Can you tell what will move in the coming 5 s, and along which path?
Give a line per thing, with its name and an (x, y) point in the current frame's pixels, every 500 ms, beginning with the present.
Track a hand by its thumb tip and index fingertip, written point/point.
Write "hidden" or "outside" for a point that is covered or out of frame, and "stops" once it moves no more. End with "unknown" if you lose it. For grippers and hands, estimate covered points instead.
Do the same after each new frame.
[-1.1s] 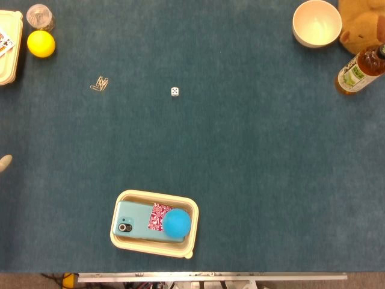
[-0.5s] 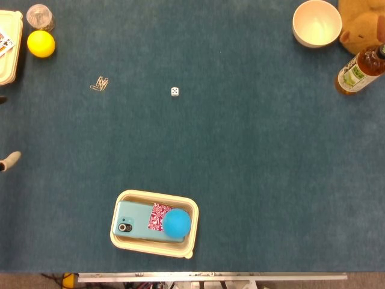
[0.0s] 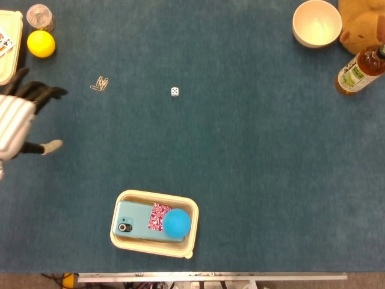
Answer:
small white die: (175, 92) (175, 92) (175, 92) (175, 92) (175, 92) (175, 92) (174, 92) (171, 92) (167, 93) stops
five-fingered robot hand: (60, 143)/(66, 92) (98, 137)/(117, 94) (123, 129)/(147, 91) (146, 120)/(171, 90) (161, 110)/(185, 88) (163, 108)/(185, 87) (160, 110)/(182, 89) (153, 111)/(175, 89) (145, 114)/(168, 91) (152, 111)/(174, 90) (152, 112)/(173, 91)

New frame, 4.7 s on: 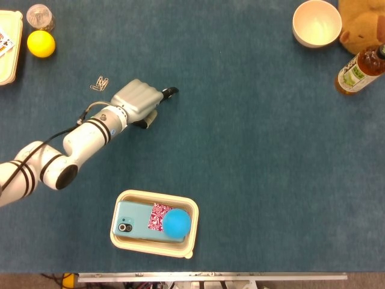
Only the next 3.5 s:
small white die: (167, 93) (166, 94) (162, 95) (160, 96) (161, 99) (162, 103) stops
five-fingered robot hand: (156, 111)/(177, 91) (149, 112)/(171, 92) (143, 110)/(165, 89) (139, 110)/(160, 88) (139, 116)/(162, 94) (135, 116)/(158, 94) (114, 103)/(134, 75) (61, 101)/(62, 57)

